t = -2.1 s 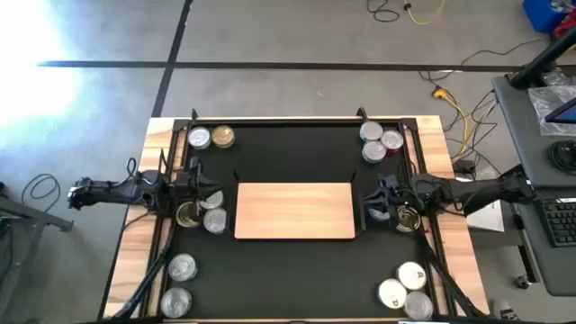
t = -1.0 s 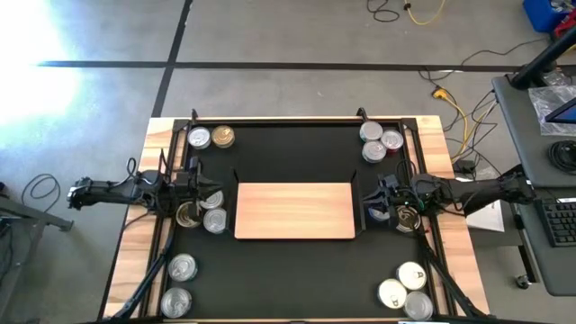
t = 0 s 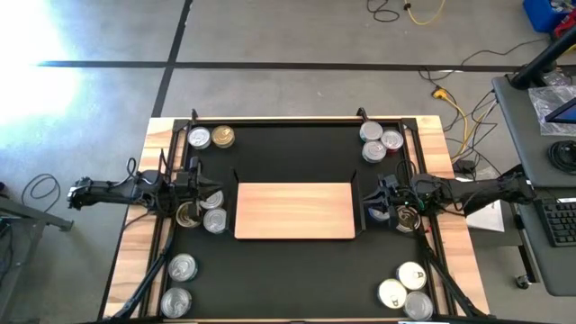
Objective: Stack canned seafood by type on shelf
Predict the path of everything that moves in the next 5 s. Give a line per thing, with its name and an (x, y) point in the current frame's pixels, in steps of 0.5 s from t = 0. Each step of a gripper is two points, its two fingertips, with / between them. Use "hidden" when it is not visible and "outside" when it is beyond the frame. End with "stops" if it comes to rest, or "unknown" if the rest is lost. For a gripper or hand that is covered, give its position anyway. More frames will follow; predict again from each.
left gripper: (223, 187)/(223, 184) (223, 187)/(223, 184) (223, 187)/(223, 184) (223, 187)/(223, 184) (223, 187)/(223, 184) (223, 187)/(223, 184) (223, 187)/(223, 184) (219, 180)/(219, 178) (211, 161)/(211, 159) (213, 145)/(217, 141) (214, 135)/(227, 130)
right gripper: (363, 202)/(363, 199) (363, 199)/(363, 197) (363, 197)/(363, 194) (366, 191)/(366, 189) (375, 172)/(375, 169) (371, 159)/(370, 156) (346, 158)/(345, 155) (315, 170)/(313, 167) (306, 169)/(304, 166) (312, 158)/(310, 154) (321, 156)/(319, 151)

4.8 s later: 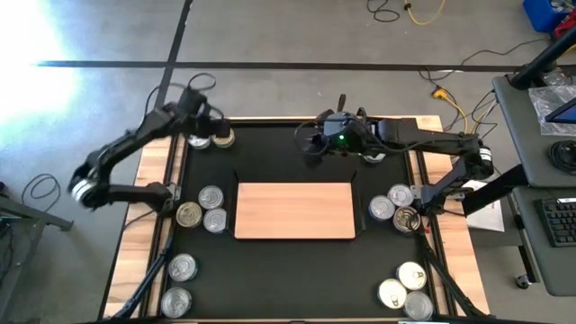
gold can: (223, 137) (223, 137) (223, 137) (248, 145) (263, 149) (264, 149) (264, 149) (264, 149) (264, 149) (273, 151) (282, 152)
left gripper: (217, 138)/(225, 131) (210, 131)/(230, 127) (212, 138)/(233, 132) (237, 144)/(258, 139) (251, 147)/(270, 141) (248, 147)/(264, 134) (251, 147)/(255, 136) (241, 151)/(246, 144) (249, 157)/(252, 148) (262, 159)/(265, 149) (270, 160)/(273, 150)
right gripper: (317, 155)/(315, 150) (328, 157)/(326, 151) (334, 158)/(332, 153) (336, 160)/(334, 155) (335, 163)/(333, 158) (330, 167)/(328, 164) (322, 162)/(320, 158) (311, 165)/(310, 161) (304, 160)/(302, 157) (304, 161)/(302, 156) (299, 157)/(295, 149)

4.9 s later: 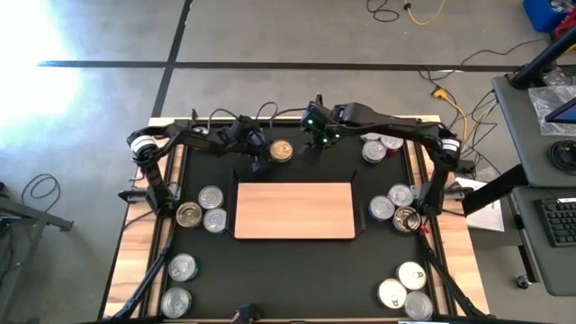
left gripper: (269, 159)/(272, 149) (274, 163)/(276, 150) (278, 166)/(281, 151) (278, 166)/(282, 149) (278, 165)/(282, 147) (277, 164)/(282, 146) (278, 165)/(282, 146) (279, 167)/(283, 146) (281, 166)/(284, 145) (282, 161)/(285, 139) (286, 167)/(290, 145)
right gripper: (300, 156)/(297, 148) (294, 162)/(288, 150) (290, 167)/(281, 151) (290, 167)/(281, 150) (290, 164)/(281, 148) (291, 162)/(282, 146) (291, 163)/(282, 147) (292, 163)/(283, 148) (292, 162)/(282, 146) (293, 158)/(283, 142) (299, 150)/(290, 134)

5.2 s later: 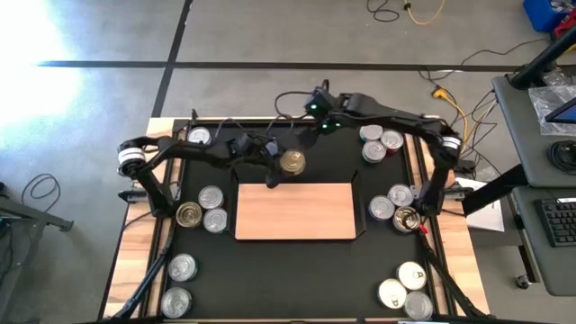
gold can: (292, 162) (304, 169) (318, 179) (316, 186) (311, 192) (308, 195) (308, 196) (315, 196) (324, 195) (334, 193) (334, 192)
left gripper: (289, 174)/(293, 151) (300, 181)/(306, 158) (312, 191)/(320, 169) (311, 197)/(319, 176) (305, 202)/(313, 182) (301, 205)/(309, 184) (291, 200)/(297, 180) (264, 186)/(269, 166) (238, 178)/(248, 157) (237, 176)/(248, 155) (240, 169)/(252, 149)
right gripper: (302, 146)/(293, 131) (350, 160)/(342, 146) (337, 179)/(328, 162) (326, 190)/(317, 173) (317, 200)/(307, 183) (316, 204)/(306, 186) (316, 204)/(306, 186) (321, 204)/(311, 186) (327, 205)/(318, 186) (337, 202)/(327, 184) (330, 188)/(320, 172)

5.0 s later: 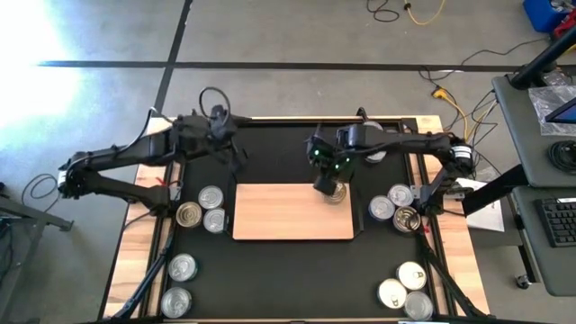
silver can: (373, 152) (373, 152) (373, 152) (369, 152) (345, 150) (327, 149) (320, 149) (313, 149) (304, 152) (296, 156) (288, 158)
left gripper: (240, 169)/(252, 149) (255, 158)/(262, 138) (269, 147)/(272, 126) (282, 137)/(281, 116) (288, 135)/(286, 114) (291, 136)/(290, 116) (290, 144)/(292, 124) (289, 151)/(293, 133) (284, 156)/(290, 139) (278, 160)/(284, 144) (277, 165)/(284, 148)
right gripper: (330, 188)/(320, 172) (347, 177)/(336, 162) (364, 165)/(352, 153) (373, 156)/(360, 144) (350, 155)/(337, 142) (334, 155)/(322, 140) (326, 156)/(316, 140) (318, 157)/(310, 140) (310, 160)/(303, 142) (303, 164)/(296, 146) (297, 166)/(289, 148)

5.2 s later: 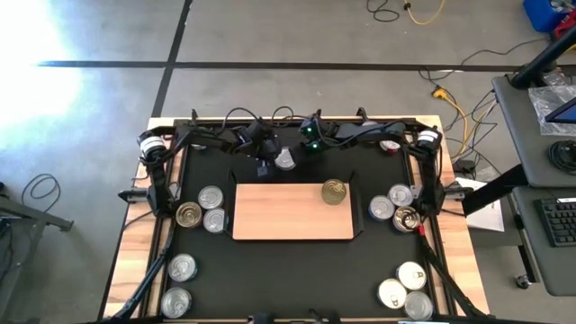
silver can: (285, 158) (287, 159) (289, 159) (289, 159) (291, 159) (293, 154) (296, 147) (299, 156) (301, 164) (301, 169) (306, 176)
left gripper: (278, 167)/(285, 149) (279, 167)/(286, 149) (281, 168)/(287, 149) (282, 169)/(288, 149) (285, 169)/(291, 149) (288, 165)/(294, 145) (290, 159)/(295, 138) (293, 168)/(299, 146) (295, 176)/(301, 154) (295, 181)/(302, 158) (300, 187)/(307, 166)
right gripper: (295, 166)/(287, 148) (296, 166)/(288, 149) (298, 166)/(290, 149) (297, 166)/(289, 149) (298, 166)/(289, 149) (309, 156)/(299, 140) (325, 141)/(315, 125) (344, 154)/(335, 139) (359, 165)/(350, 151) (351, 171)/(342, 156) (327, 179)/(318, 163)

